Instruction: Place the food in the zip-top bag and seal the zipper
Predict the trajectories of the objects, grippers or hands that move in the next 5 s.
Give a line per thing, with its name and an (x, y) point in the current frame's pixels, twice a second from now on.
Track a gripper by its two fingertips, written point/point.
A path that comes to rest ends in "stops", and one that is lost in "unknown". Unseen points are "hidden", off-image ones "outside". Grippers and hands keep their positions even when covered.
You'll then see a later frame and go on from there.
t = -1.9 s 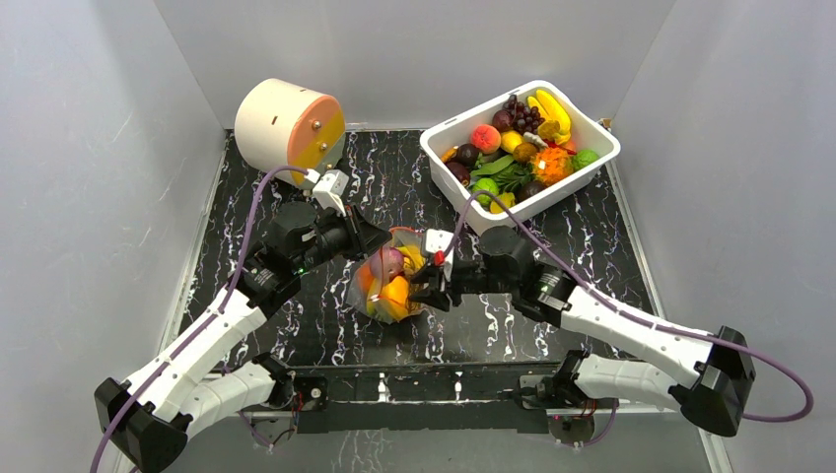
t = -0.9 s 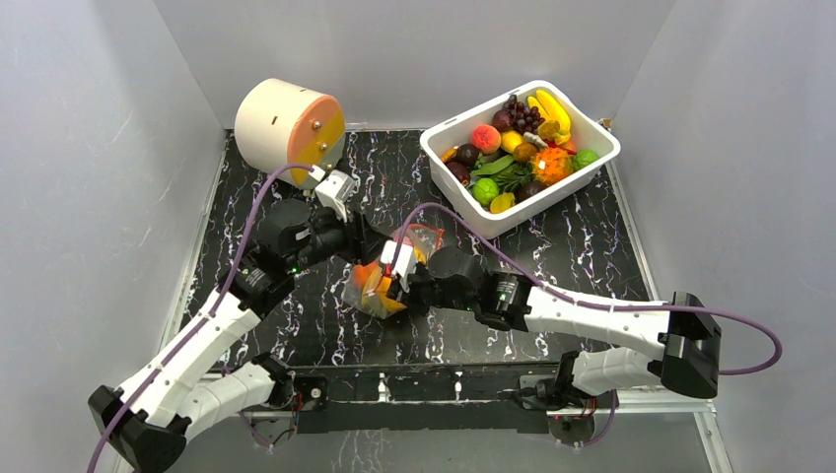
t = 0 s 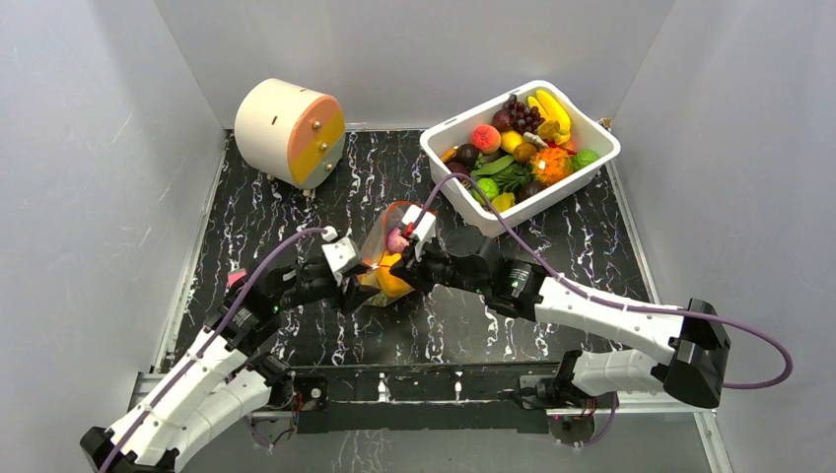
clear zip-top bag of toy food with red zipper: (392, 256) (391, 259) (390, 261) (391, 264) (393, 265) (395, 267) (394, 270) (390, 274) (387, 284) stops
robot's left gripper: (372, 270)/(379, 287) (361, 260)/(371, 278) (370, 272)/(373, 278) (373, 278)/(373, 278) (375, 280)/(375, 280) (376, 282)/(376, 282) (375, 282)/(375, 282) (369, 279)/(369, 279) (367, 273)/(367, 273) (372, 264)/(379, 283) (379, 273)/(379, 273)
robot's right gripper: (389, 270)/(389, 270) (386, 269)/(386, 269) (385, 272)/(385, 272) (387, 275)/(392, 261) (379, 281)/(379, 265) (373, 289)/(372, 276) (372, 280)/(372, 279) (371, 272)/(371, 270) (388, 263)/(388, 262) (389, 267)/(389, 265) (386, 272)/(386, 270)

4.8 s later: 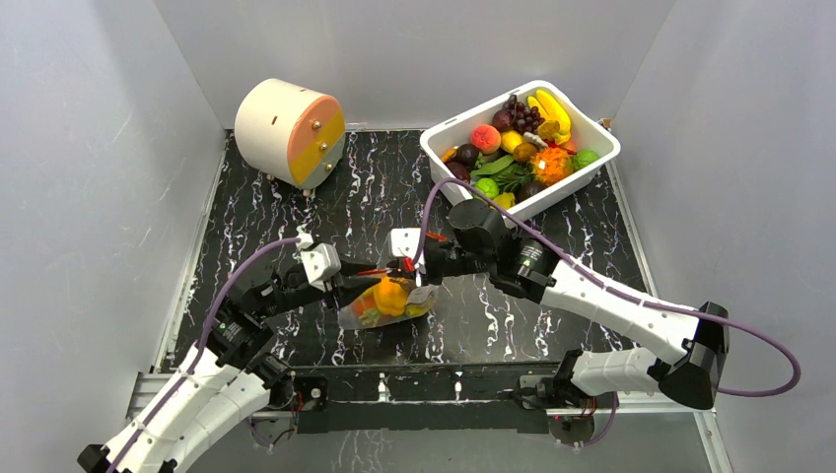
clear zip-top bag of toy food with red zipper: (389, 289) (388, 289) (388, 296) (389, 293) (392, 287) (392, 279) (398, 274) (405, 276) (403, 281) (397, 270) (383, 257)
robot's left gripper: (377, 268)/(380, 276) (372, 272)/(372, 272) (360, 266)/(360, 266) (357, 265)/(357, 265) (348, 260)/(348, 260) (340, 256)/(340, 256) (341, 254)/(341, 254) (353, 257)/(353, 257) (354, 252)/(354, 252) (350, 239)/(350, 239) (322, 226)/(322, 226)
robot's right gripper: (386, 272)/(386, 270) (386, 271)/(386, 269) (400, 262)/(400, 260) (419, 258)/(419, 257) (441, 251)/(442, 250) (459, 240)/(459, 239) (463, 233)/(464, 232) (473, 246)/(474, 245) (448, 242)/(452, 236) (437, 236)/(460, 206) (436, 243)/(462, 206)

